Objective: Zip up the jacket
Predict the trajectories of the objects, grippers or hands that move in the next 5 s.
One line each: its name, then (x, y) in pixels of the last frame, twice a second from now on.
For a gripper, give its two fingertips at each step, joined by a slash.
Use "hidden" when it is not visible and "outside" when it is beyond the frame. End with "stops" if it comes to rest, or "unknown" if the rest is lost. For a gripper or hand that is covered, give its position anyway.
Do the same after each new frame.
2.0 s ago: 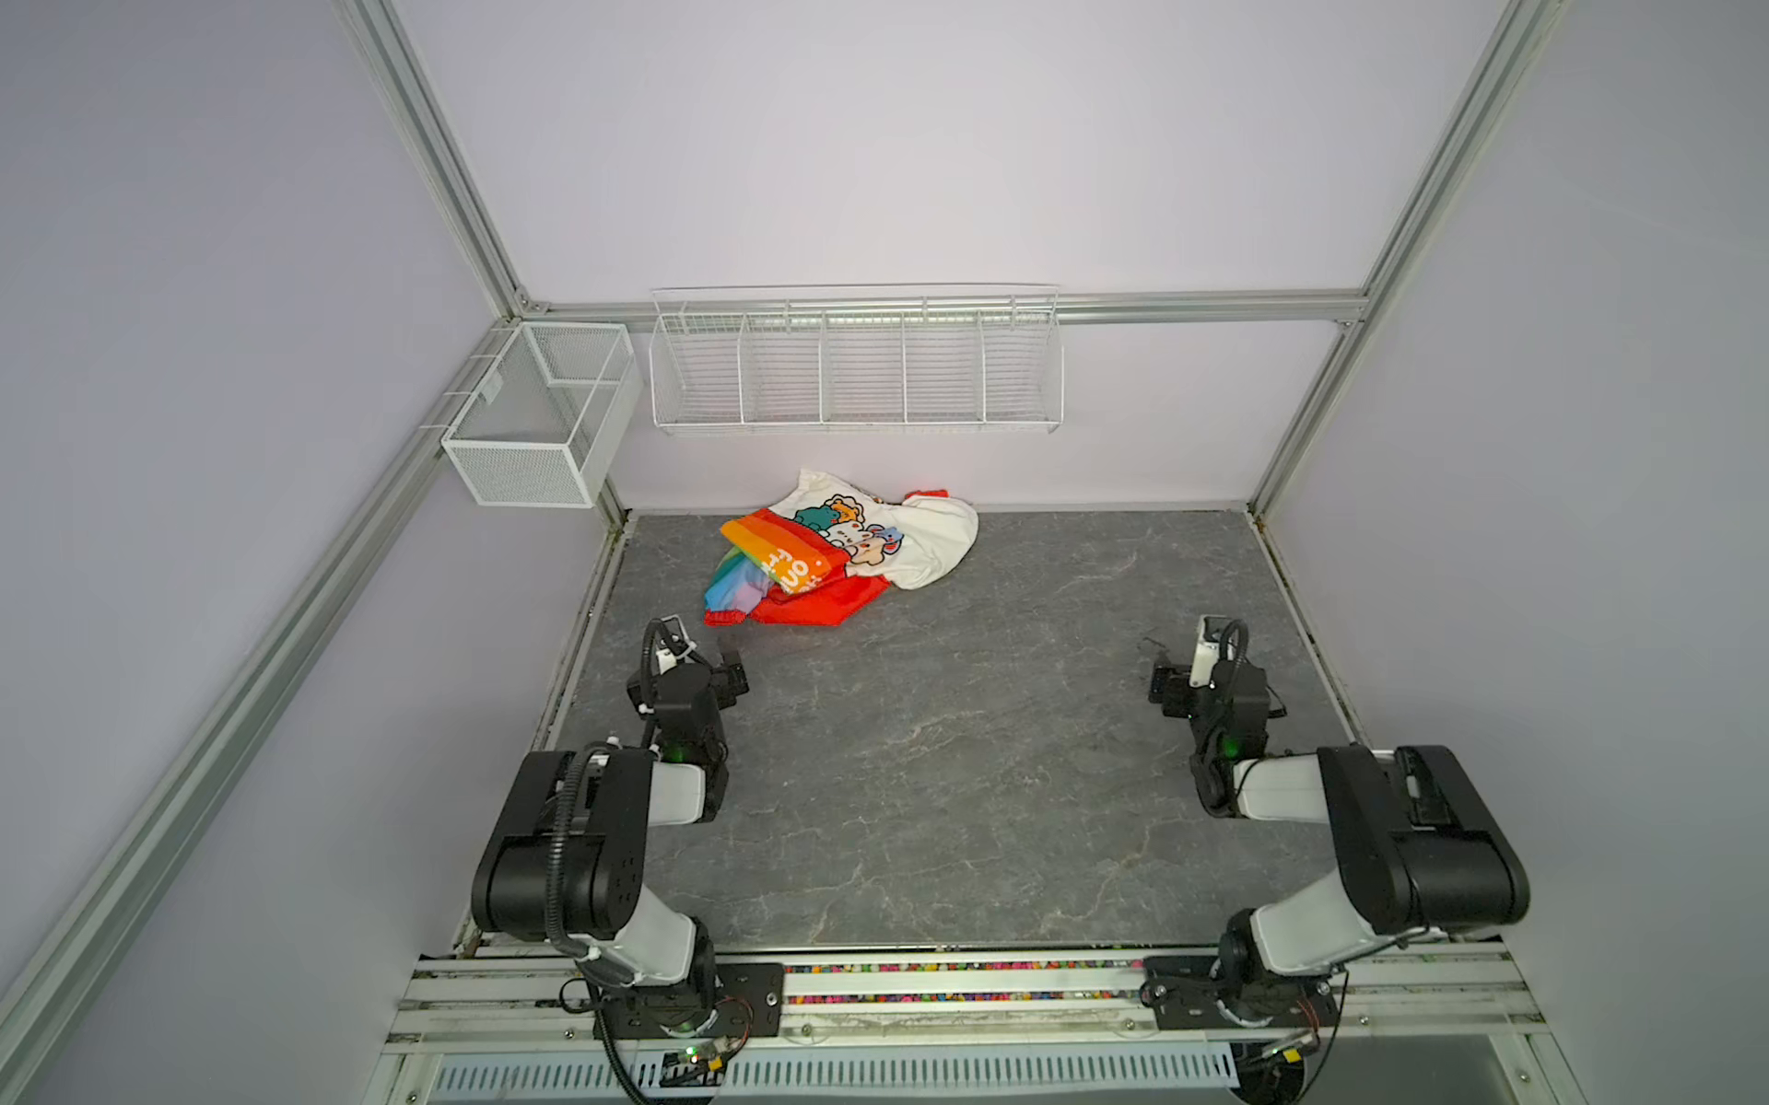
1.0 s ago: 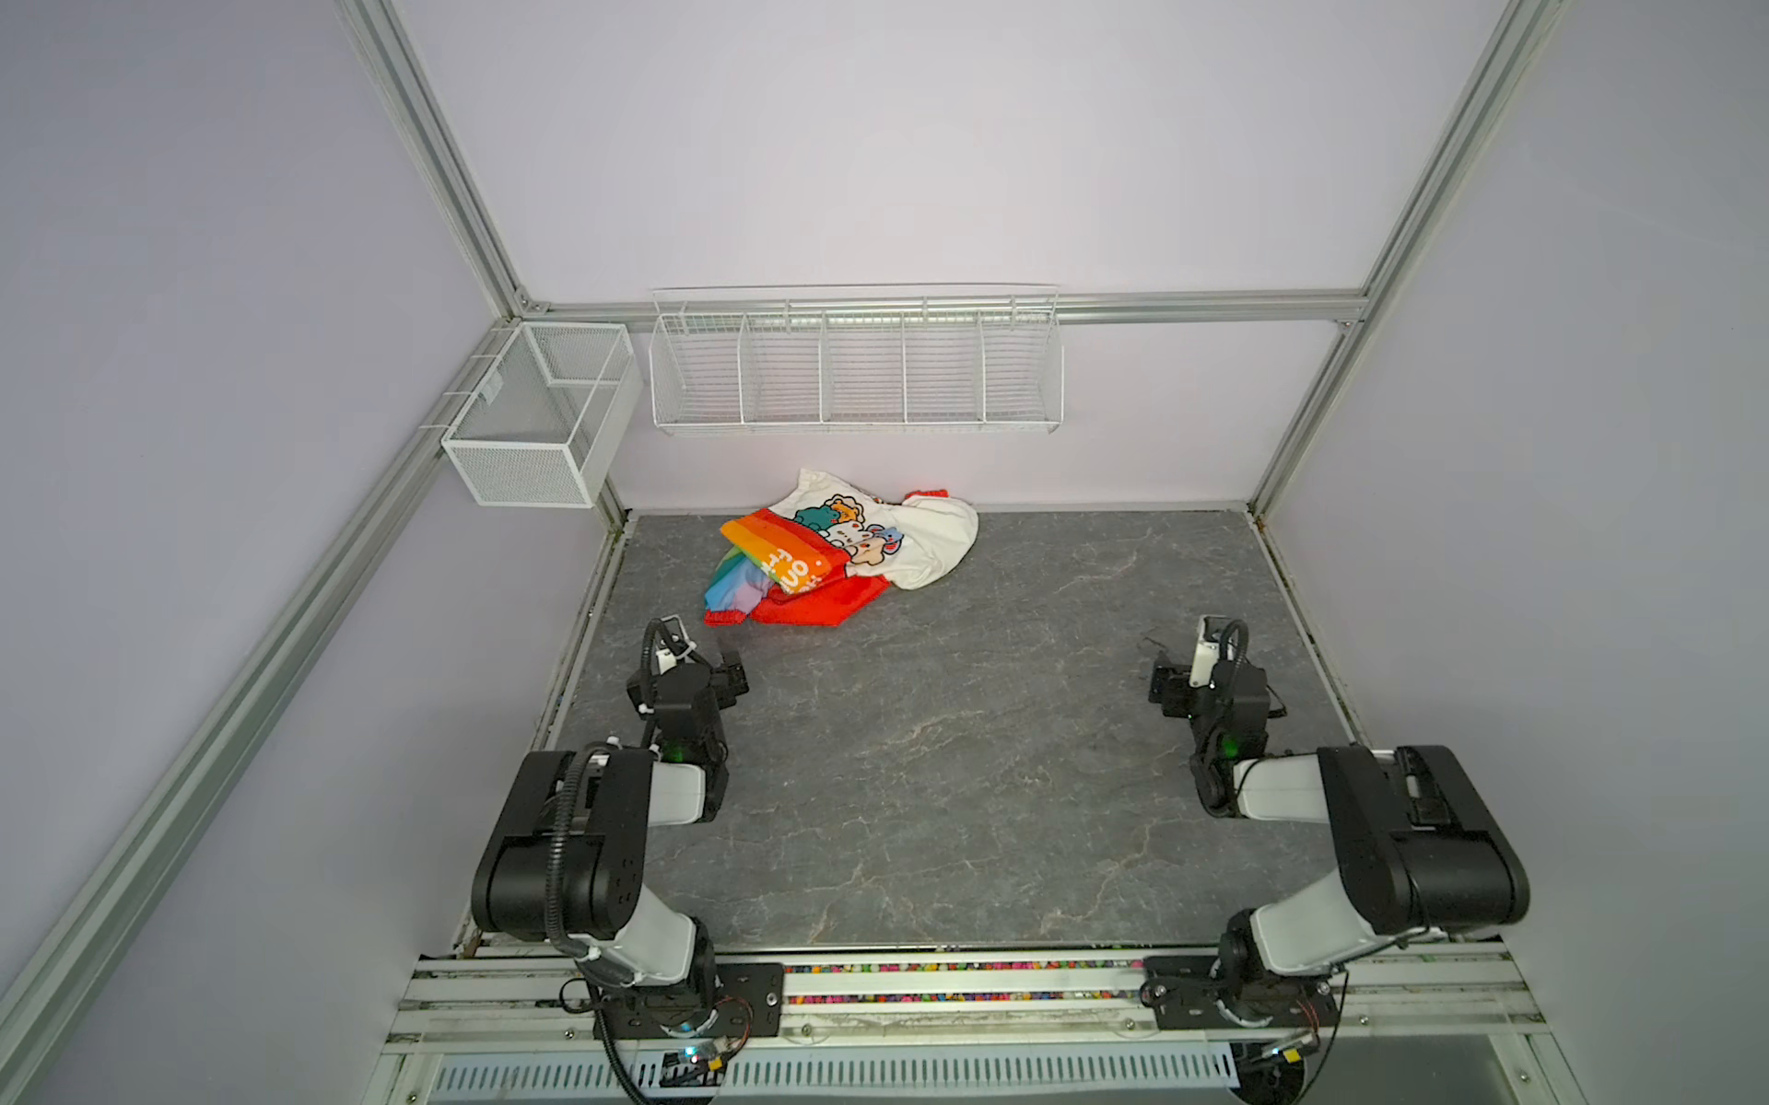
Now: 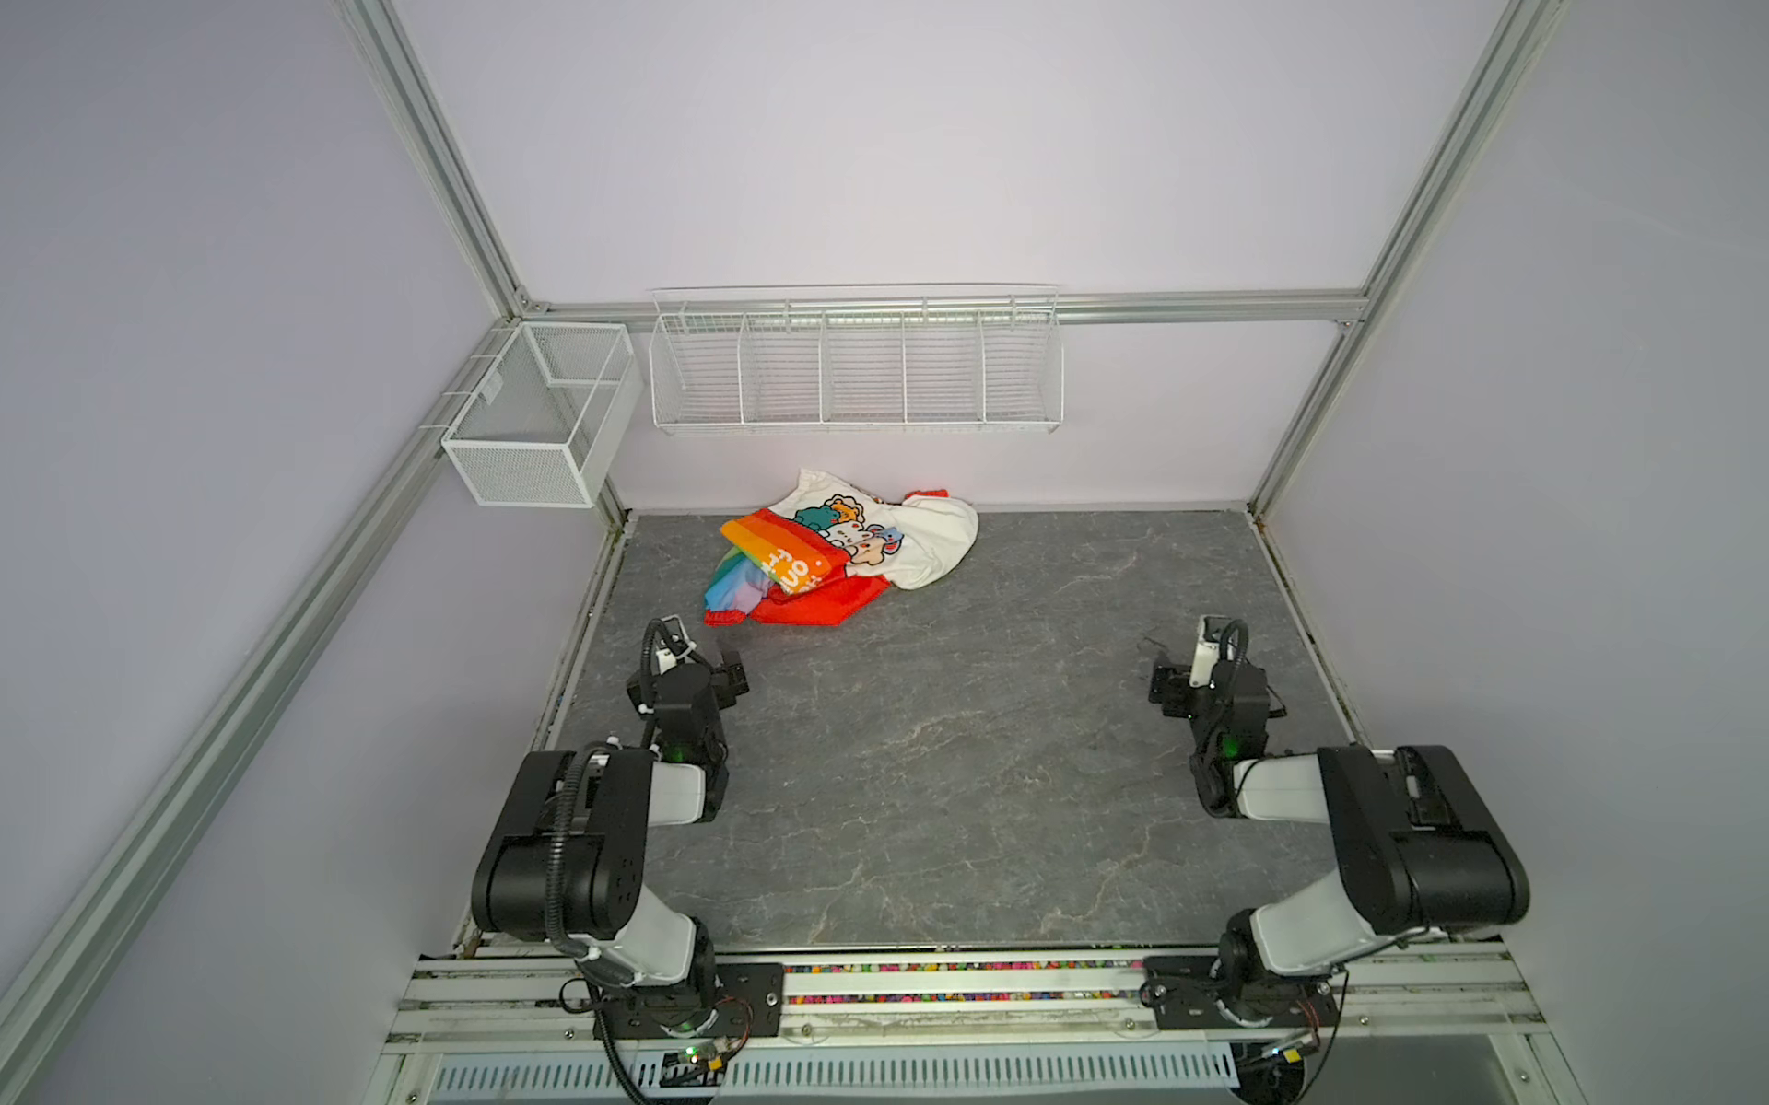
colorful hooded jacket: (840, 550) (840, 550) (840, 550) (840, 550) (840, 550) (840, 550) (840, 550) (840, 550) (851, 555) (864, 586) (874, 625)
robot's left gripper: (651, 664)/(720, 644) (651, 664)/(720, 644) (641, 634)/(712, 613) (613, 593)/(689, 564) (585, 606)/(649, 557) (669, 627)/(714, 594) (718, 638)/(749, 610) (744, 611)/(750, 606) (747, 602)/(748, 601) (811, 616)/(813, 615) (795, 616)/(796, 616)
robot's right gripper: (1163, 655)/(1223, 660) (1163, 655)/(1223, 660) (1191, 635)/(1255, 647) (1234, 555)/(1303, 579) (1217, 591)/(1279, 620) (1138, 610)/(1199, 634) (1065, 642)/(1125, 656) (1052, 650)/(1114, 661) (1013, 641)/(1071, 645) (943, 637)/(1005, 634) (869, 662)/(928, 652)

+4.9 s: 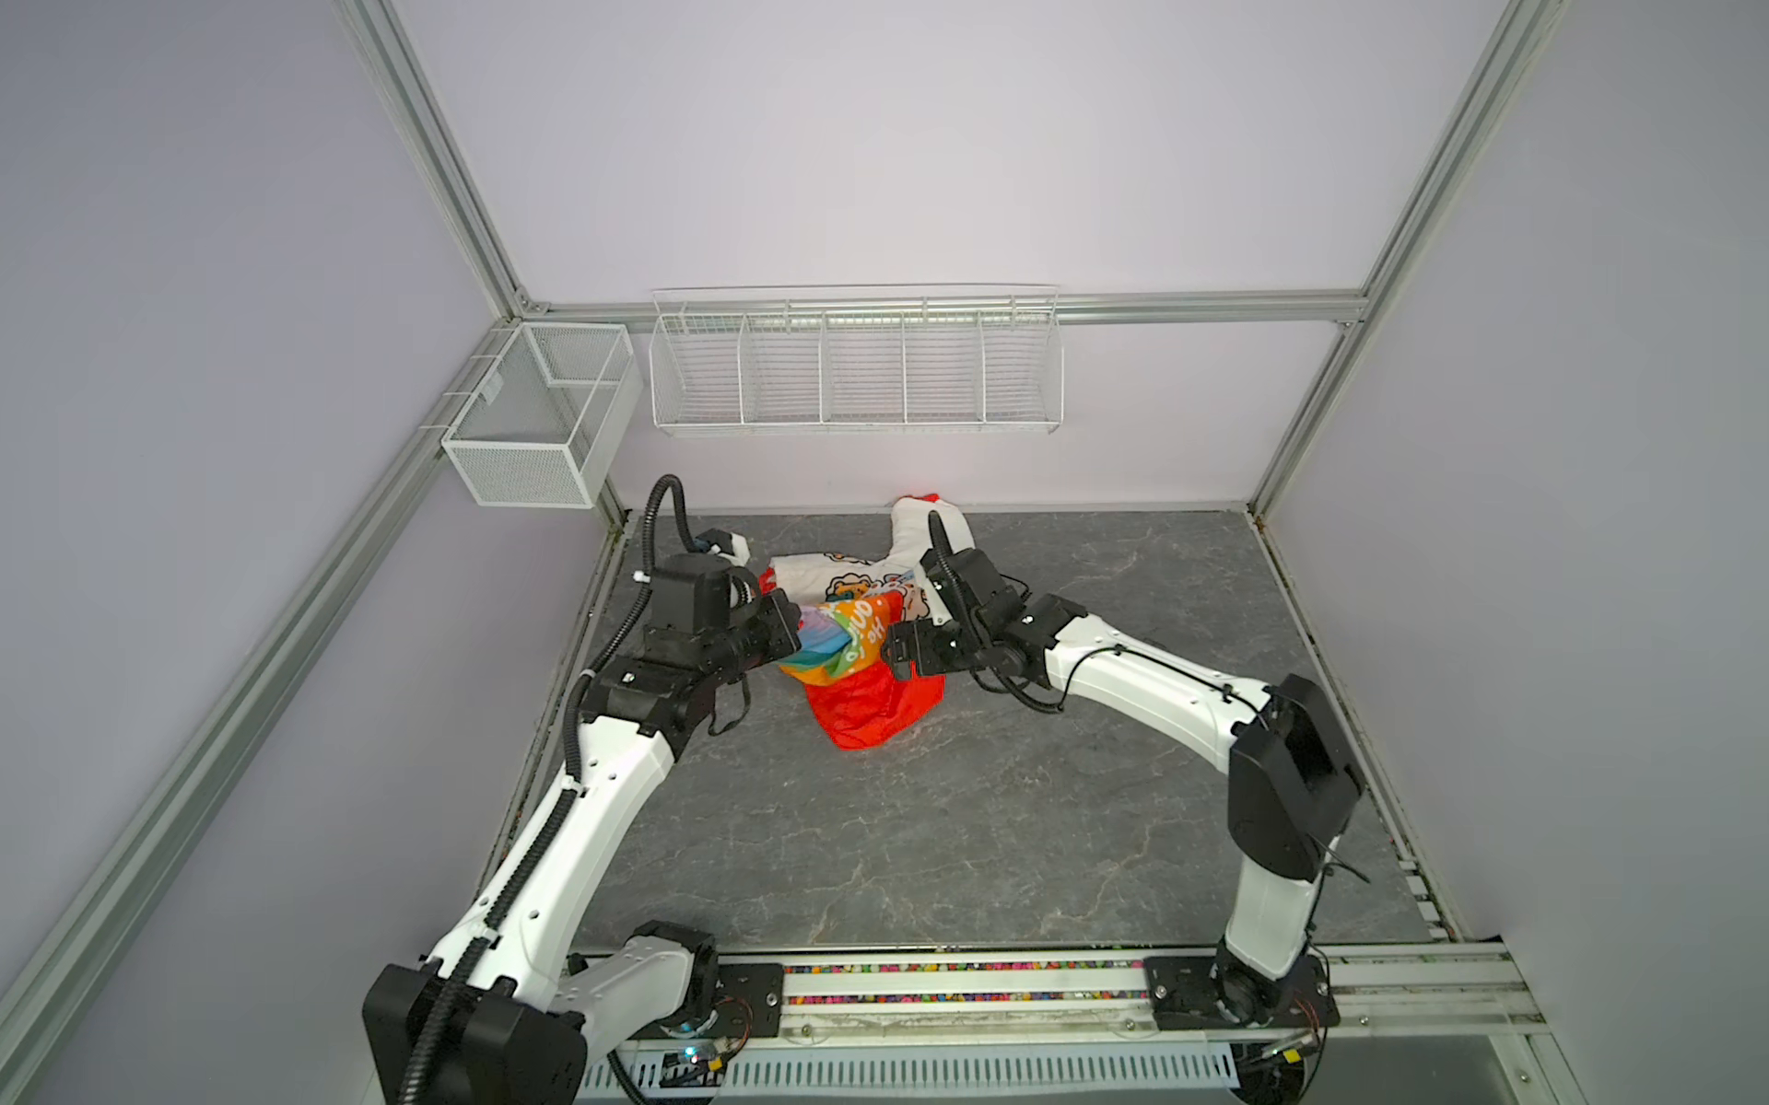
colorful hooded jacket: (874, 624) (874, 628) (898, 631) (967, 634) (981, 665) (963, 672) (956, 674) (954, 674) (951, 674) (938, 666) (998, 670)
robot's left gripper: (796, 612)/(797, 611) (793, 624)/(795, 623) (783, 594)/(785, 593) (795, 558)/(797, 557) (797, 567)/(799, 566) (770, 579)/(772, 578) (768, 577)/(770, 576) (769, 578)/(771, 577) (770, 581)/(771, 580) (755, 585)/(757, 584) (753, 637)/(783, 625)
robot's right gripper: (883, 652)/(942, 643) (842, 663)/(890, 655) (901, 605)/(903, 605) (996, 522)/(998, 522) (984, 548)/(991, 548) (969, 593)/(1022, 594) (1027, 740)/(1085, 738) (1021, 801)/(1079, 799) (1030, 790)/(1034, 790) (1039, 631)/(1041, 631) (1079, 516)/(1082, 515)

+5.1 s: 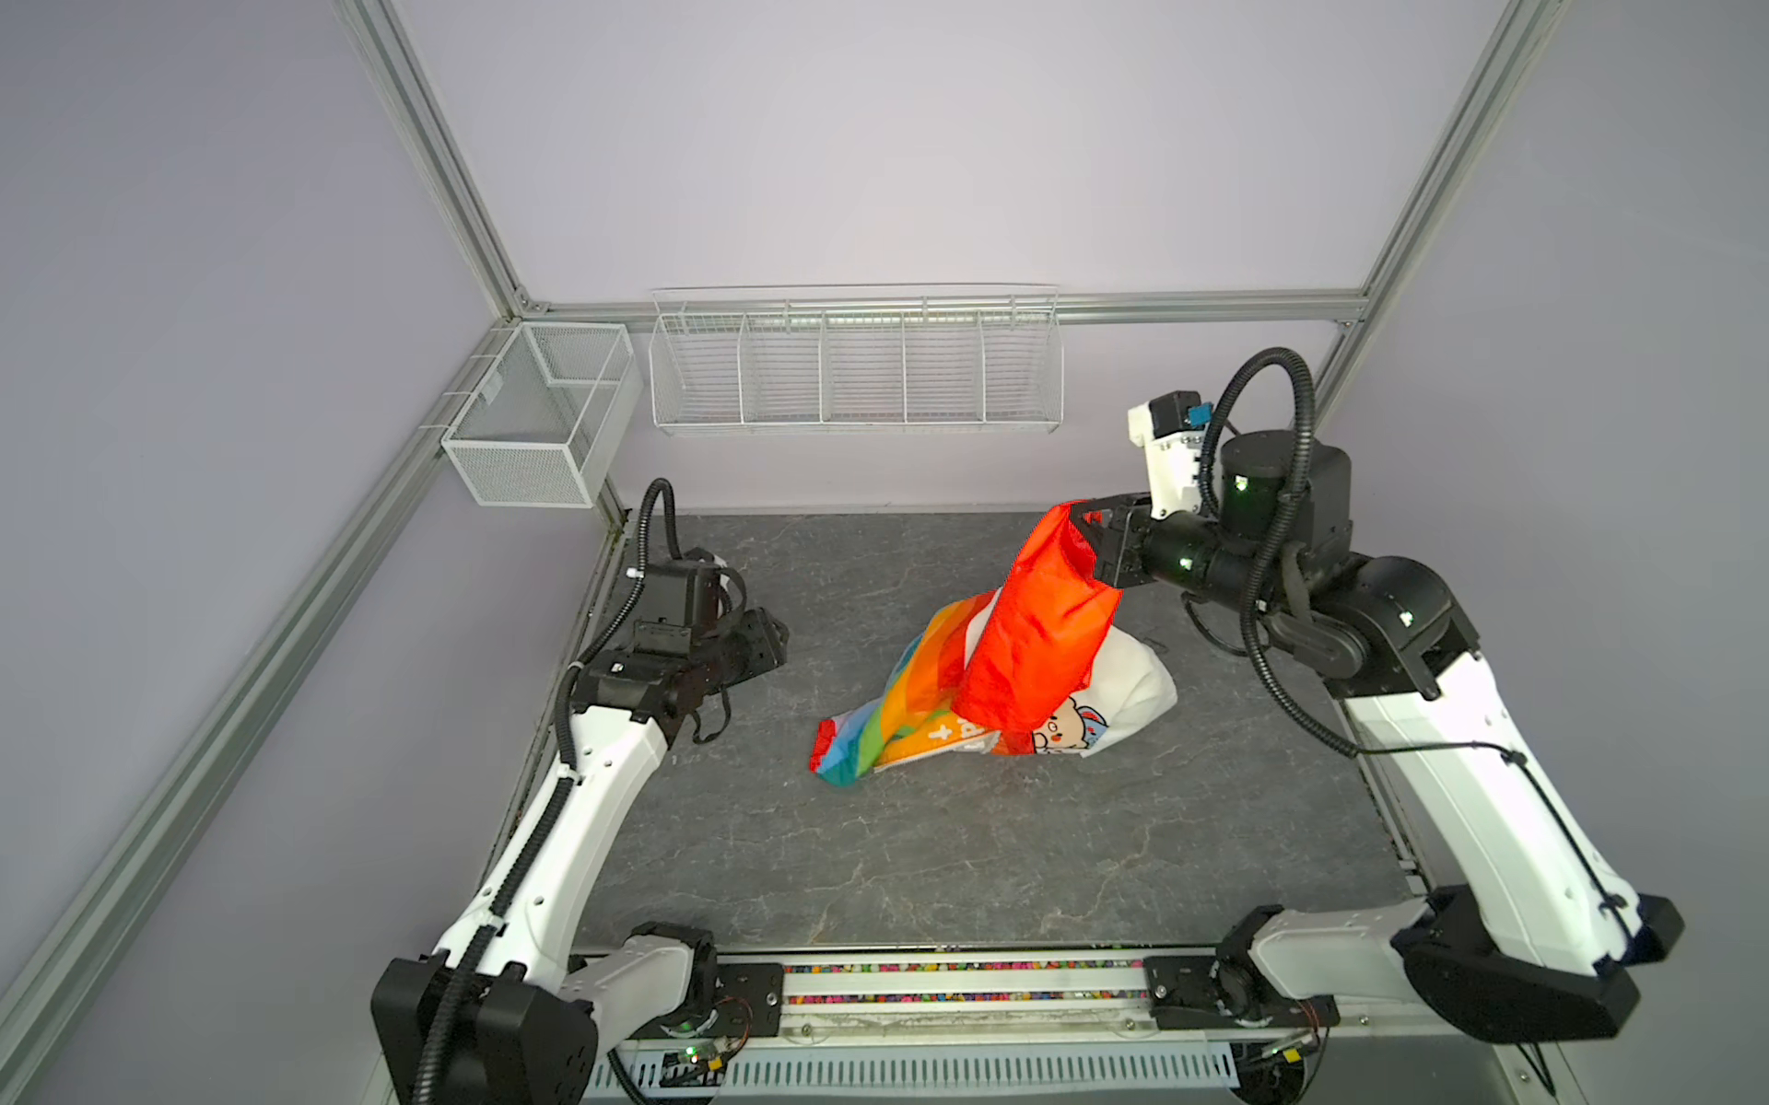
colorful hooded jacket: (1014, 671) (1002, 665) (1008, 648) (1022, 643) (1060, 638) (1055, 662) (1007, 687) (973, 680) stops
robot's left gripper: (752, 646)/(786, 632) (860, 666)/(898, 675) (901, 685)/(939, 702) (943, 682)/(945, 683) (917, 625)/(920, 626) (926, 625)/(928, 626) (916, 641)/(918, 641) (875, 616)/(877, 616) (844, 632)/(867, 626) (936, 657)/(965, 653) (967, 660)/(993, 652)
robot's right gripper: (1073, 510)/(1076, 509) (1055, 499)/(1058, 498) (1059, 484)/(1062, 483) (1064, 482)/(1066, 482) (1157, 445)/(1160, 443) (1133, 421)/(1136, 420) (1055, 476)/(1057, 476) (1057, 503)/(1104, 511) (1031, 628)/(1078, 636) (1003, 690)/(1037, 697) (1001, 701)/(1026, 709)

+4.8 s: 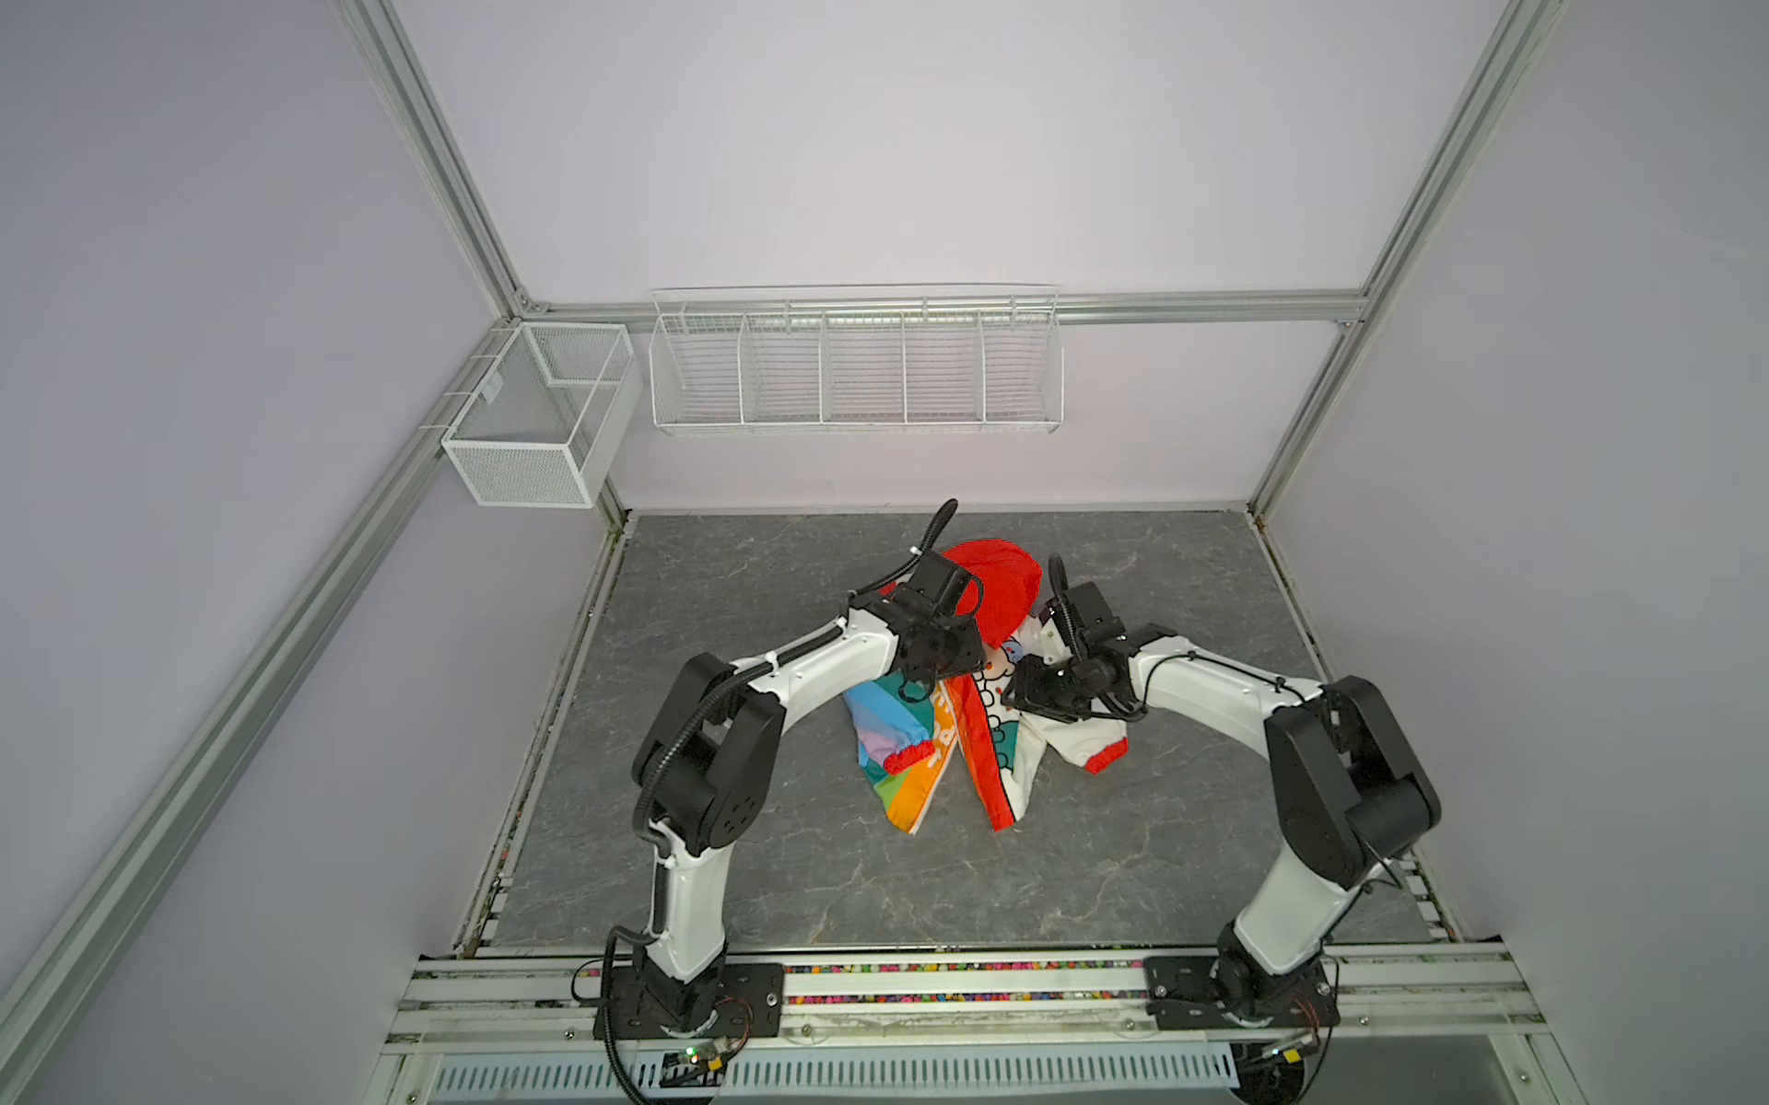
robot's left gripper: (959, 666)/(987, 659) (979, 636)/(1004, 628) (967, 595)/(969, 594) (924, 528)/(926, 527) (896, 522)/(905, 513) (861, 577)/(878, 558) (938, 680)/(960, 668) (933, 711)/(953, 699) (911, 703)/(928, 689) (915, 683)/(936, 671) (975, 679)/(1000, 669)
robot's right gripper: (1002, 700)/(1028, 707) (1002, 702)/(1023, 708) (1009, 703)/(1012, 704) (1029, 695)/(1031, 695) (1029, 722)/(1039, 724) (1057, 702)/(1106, 717) (1081, 731)/(1133, 747) (1115, 738)/(1118, 739) (1177, 668)/(1179, 669) (1167, 638)/(1215, 661) (1079, 725)/(1128, 735)

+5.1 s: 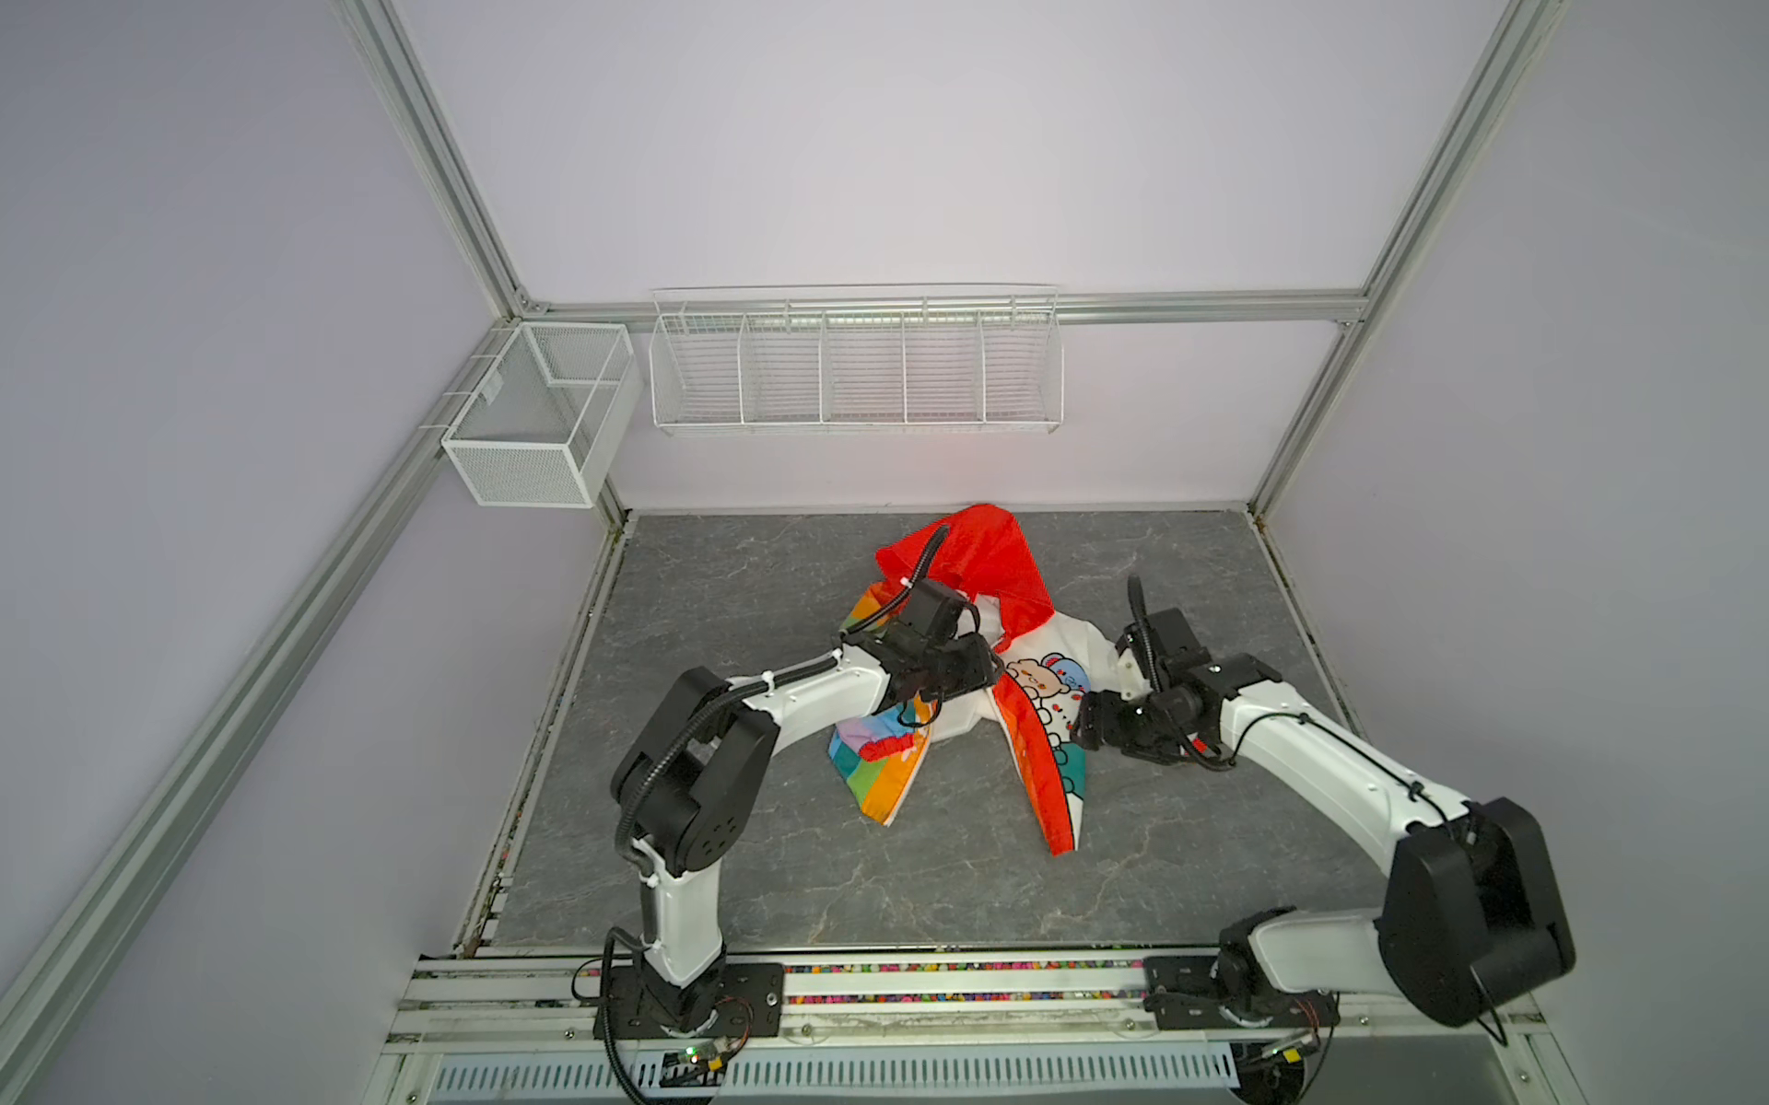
robot's left gripper: (979, 677)/(1004, 668) (989, 661)/(1015, 657) (971, 651)/(996, 647) (993, 645)/(1011, 643) (979, 624)/(981, 624) (950, 603)/(968, 598) (953, 735)/(977, 729) (930, 735)/(958, 728) (830, 805)/(864, 789) (823, 817)/(852, 791) (861, 797)/(866, 792)
robot's right gripper: (1074, 736)/(1123, 746) (1051, 774)/(1098, 781) (1052, 778)/(1059, 780) (1043, 775)/(1048, 776) (1025, 760)/(1027, 761) (1037, 778)/(1039, 779) (1050, 781)/(1065, 786) (1061, 762)/(1102, 768) (975, 687)/(1016, 689) (918, 648)/(958, 647) (898, 641)/(938, 640)

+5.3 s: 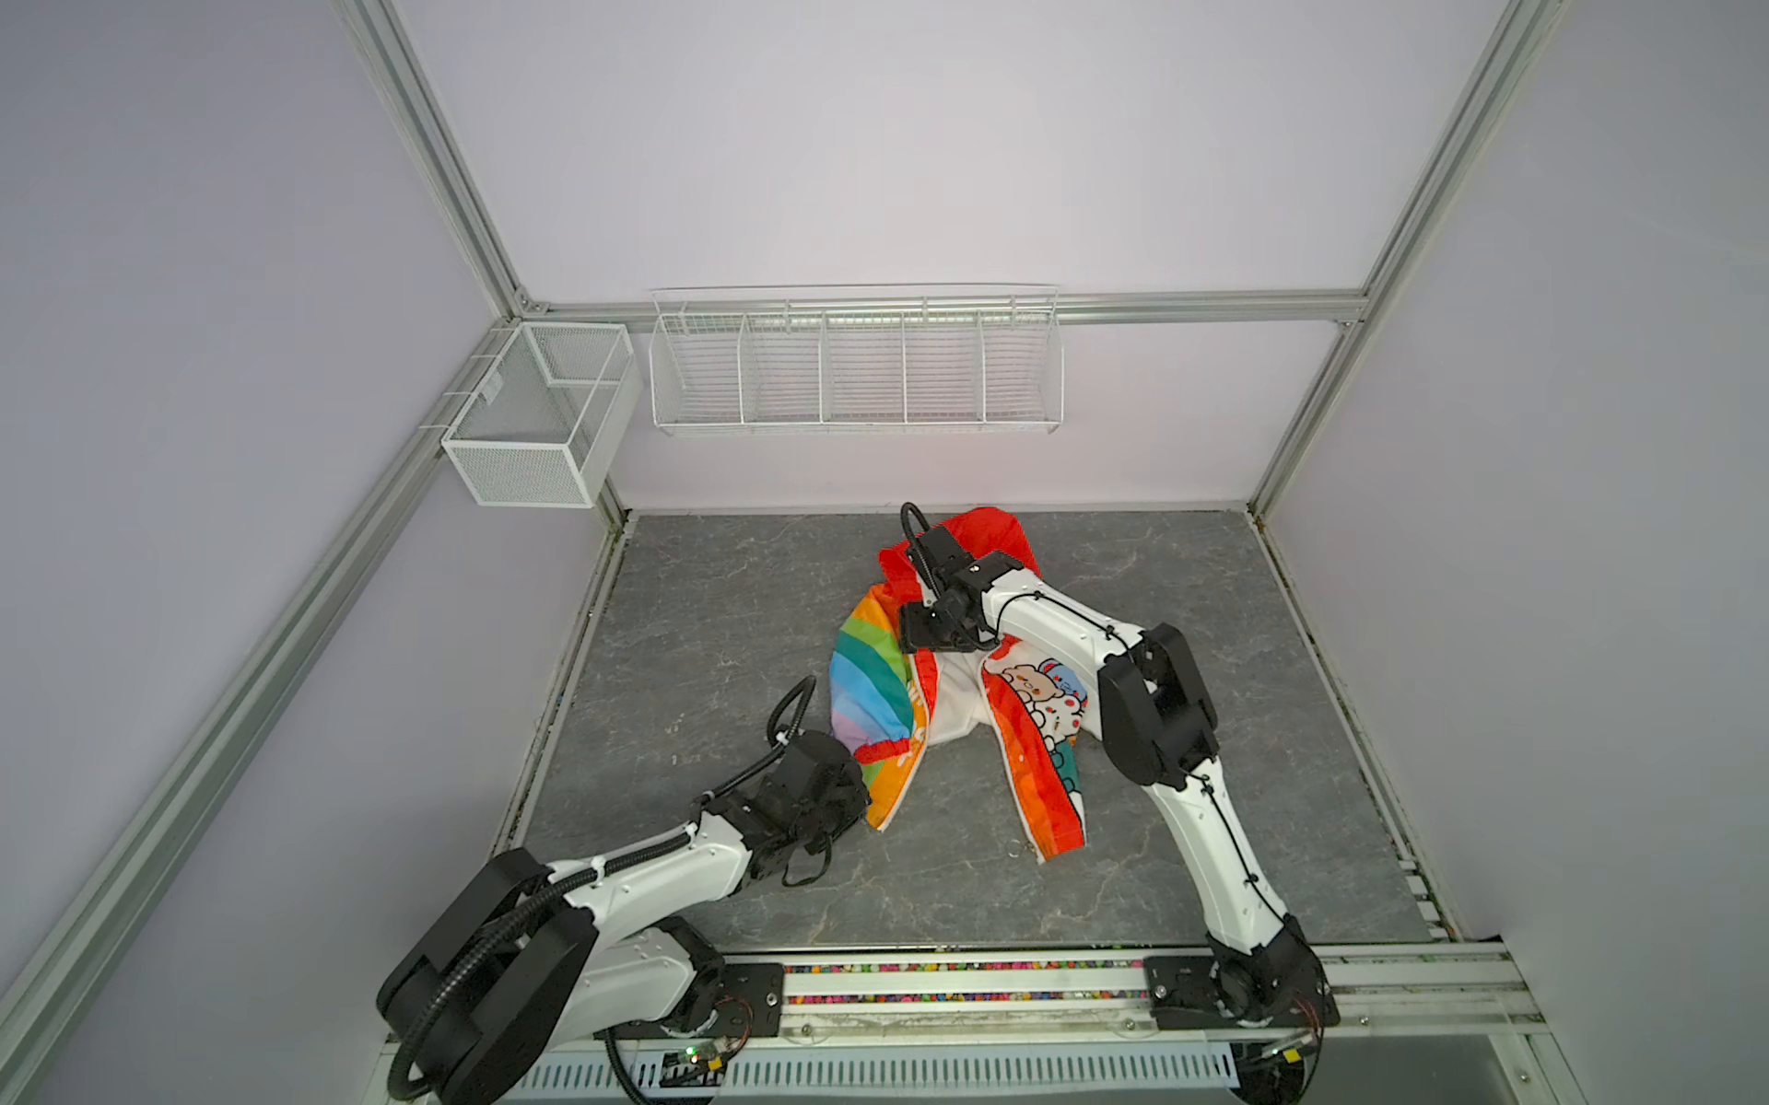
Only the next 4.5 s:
robot's left gripper: (862, 795)/(864, 794) (856, 788)/(857, 787) (859, 788)/(861, 787) (862, 793)/(864, 791) (865, 793)/(867, 792) (865, 791)/(866, 790) (853, 764)/(854, 763) (884, 771)/(886, 769) (946, 784)/(948, 783) (936, 820)/(957, 805)
robot's right gripper: (903, 642)/(942, 641) (943, 647)/(976, 648) (983, 649)/(1012, 653) (936, 617)/(977, 618) (947, 632)/(979, 631) (964, 631)/(970, 631) (943, 588)/(945, 588) (920, 575)/(921, 576) (957, 591)/(959, 593) (973, 591)/(996, 600)

